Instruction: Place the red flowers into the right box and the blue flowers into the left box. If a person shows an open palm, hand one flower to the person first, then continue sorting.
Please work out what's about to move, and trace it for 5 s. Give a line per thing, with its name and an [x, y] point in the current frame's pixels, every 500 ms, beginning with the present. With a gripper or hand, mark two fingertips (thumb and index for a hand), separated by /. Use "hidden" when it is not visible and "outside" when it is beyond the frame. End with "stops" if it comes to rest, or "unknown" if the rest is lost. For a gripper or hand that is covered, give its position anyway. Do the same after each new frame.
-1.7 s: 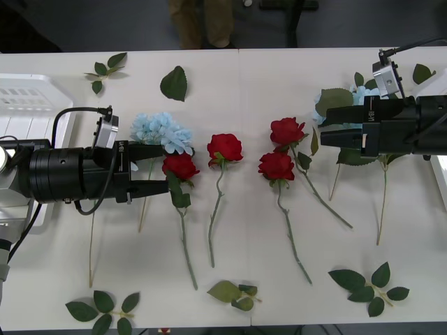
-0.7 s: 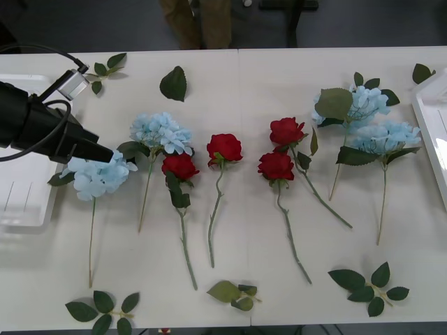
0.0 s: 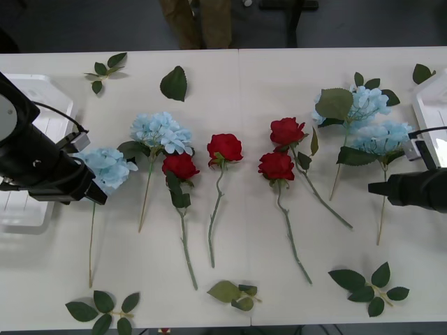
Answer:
blue hydrangea: [97, 183] [97, 183] [98, 183] [100, 184] [99, 181] [76, 148] [10, 80] [3, 102] [4, 121] stops
blue hydrangea: [378, 149] [364, 145] [356, 92] [337, 27] [279, 34] [276, 34] [262, 49] stops
robot's left gripper: [102, 201]/[72, 201] [91, 219]/[60, 217] [91, 218]/[59, 213] [106, 216]/[76, 210] [91, 219]/[90, 218] [58, 174]/[58, 174] outside outside outside [57, 122]/[32, 116] [108, 120]/[120, 111]
robot's right gripper: [371, 187]/[388, 185] [365, 177]/[366, 177] [364, 126]/[364, 126] [297, 75]/[297, 75] [258, 81]/[258, 81] [255, 81]/[255, 82] [246, 103]/[246, 103] stops

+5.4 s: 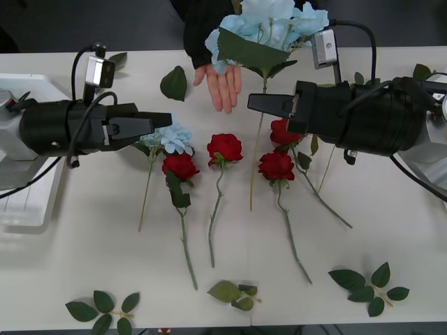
blue hydrangea: [264, 44] [306, 13] [281, 6] [239, 6] [235, 6] [228, 6] [221, 6] [213, 3] hidden hidden hidden
human hand: [195, 84]/[219, 110] [196, 97]/[221, 122] [212, 77]/[225, 101] [233, 49]/[229, 71] [240, 41]/[255, 57] [243, 35]/[256, 54] [247, 30]/[258, 50] [237, 19]/[249, 39] outside outside outside
robot's left gripper: [153, 125]/[170, 119] [164, 121]/[180, 116] [165, 120]/[180, 115] [165, 119]/[180, 115] [166, 119]/[180, 114] [166, 119]/[180, 114] [166, 119]/[180, 114] [166, 118]/[181, 114] [166, 118]/[181, 113] [167, 117]/[181, 113] [169, 135]/[159, 137]
robot's right gripper: [248, 98]/[248, 98] [299, 42]/[300, 42] outside outside outside outside outside [258, 7]/[298, 9] [349, 135]/[381, 139] [324, 139]/[353, 148] [330, 134]/[346, 138]

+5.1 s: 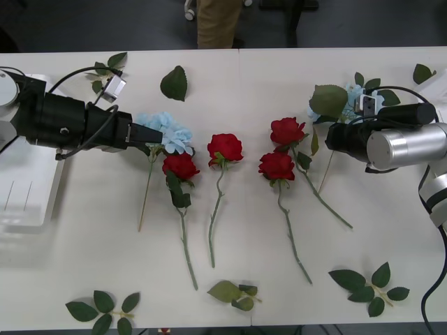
blue hydrangea: [344, 113] [330, 102] [323, 42] [278, 43] [232, 43] [233, 41] [235, 38] stops
robot's left gripper: [161, 138]/[147, 142] [138, 158]/[109, 160] [147, 170]/[113, 171] [157, 176]/[124, 172] [164, 181]/[131, 176] [163, 126]/[137, 127] [181, 118]/[179, 114] [224, 113]/[220, 117] [256, 134]/[249, 138] [268, 135]/[264, 137] [270, 135]/[270, 135]
robot's right gripper: [330, 137]/[341, 140] [321, 129]/[321, 129] [308, 73]/[308, 73] [236, 85]/[236, 85] [225, 87]/[225, 87] [225, 86]/[225, 86] [226, 81]/[226, 81] [226, 80]/[226, 80] [226, 79]/[226, 79] [227, 77]/[227, 78] [227, 75]/[230, 77]

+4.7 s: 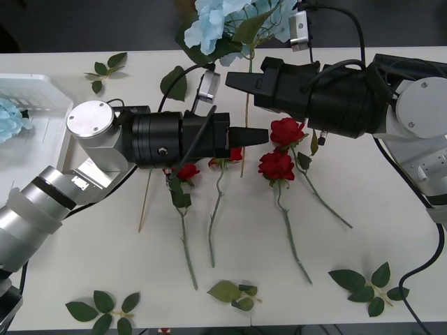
blue hydrangea: [238, 32] [235, 38] [237, 36] [155, 51] [72, 66] [6, 78] hidden [3, 112] stops
red rose: [298, 153] [298, 153] [298, 153] [296, 151] [293, 150] [290, 147] [286, 141] [287, 141] [288, 141] [289, 141] [303, 129]
human hand: outside outside outside outside outside [270, 79]/[257, 105] [255, 89]/[242, 113] stops
robot's left gripper: [268, 135]/[267, 136] [270, 135]/[270, 135] [270, 134]/[270, 135] [214, 128]/[214, 128] [12, 128]/[11, 128] outside outside outside outside stops
robot's right gripper: [227, 76]/[227, 76] [235, 72]/[244, 79] [261, 64]/[273, 78] [320, 138]/[346, 135] [325, 158]/[357, 149] [294, 153]/[324, 146] [285, 144]/[316, 138] [272, 136]/[302, 131] [279, 145]/[305, 140] [281, 138]/[296, 133] [289, 141]/[289, 140]

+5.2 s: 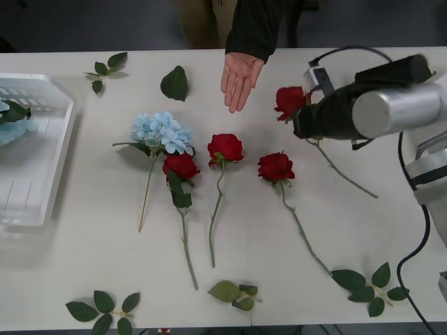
red rose: [309, 124] [341, 64] [261, 31] [268, 34] [275, 36] [281, 38] [280, 33] hidden hidden hidden hidden
human hand: [253, 87]/[239, 111] [251, 85]/[237, 108] [260, 82]/[245, 107] [264, 102]/[257, 123] [268, 121]/[268, 138] [272, 140]/[280, 154] [265, 132]/[272, 146] outside outside outside outside
robot's left gripper: outside outside outside outside outside outside outside outside outside [55, 155]/[13, 154] [141, 167]/[105, 164]
robot's right gripper: [297, 120]/[298, 120] [325, 64]/[326, 64] [250, 25]/[251, 25] [263, 27]/[264, 26] [267, 36]/[268, 36] [271, 33]/[272, 33] [256, 32]/[288, 32] [290, 57]/[329, 61] [347, 152]/[382, 142] [317, 194]/[345, 177] [285, 186]/[313, 169]

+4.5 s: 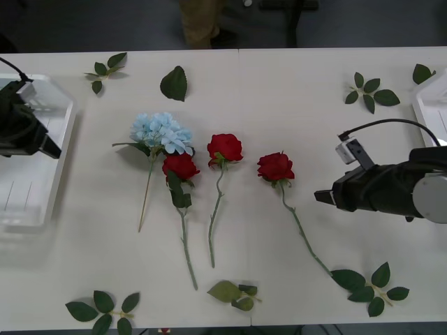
blue hydrangea: [158, 144] [158, 144] [158, 144] [158, 144] [157, 144] [145, 142] [103, 115] [56, 82] hidden [11, 129] [16, 135]
blue hydrangea: hidden hidden [7, 112] [7, 112] [7, 112] [7, 112] hidden hidden [9, 113] [17, 114] [17, 114]
red rose: [284, 188] [288, 186] [292, 184] [294, 181] [294, 179] [294, 179] [294, 179] [297, 177] [325, 156] [398, 105] hidden
robot's left gripper: [55, 155]/[13, 154] [141, 167]/[105, 164] [160, 184]/[126, 178] [167, 185]/[134, 179] [151, 182]/[147, 181] [145, 181]/[145, 180] [96, 155]/[96, 155] [6, 121]/[6, 121] outside outside outside
robot's right gripper: [317, 194]/[345, 177] [285, 186]/[313, 169] [285, 183]/[299, 174] [293, 177]/[293, 177] [298, 174]/[318, 161] [293, 171]/[315, 158] [288, 187]/[309, 173] [291, 176]/[300, 170] [307, 164]/[308, 164] [419, 102]/[419, 102] outside

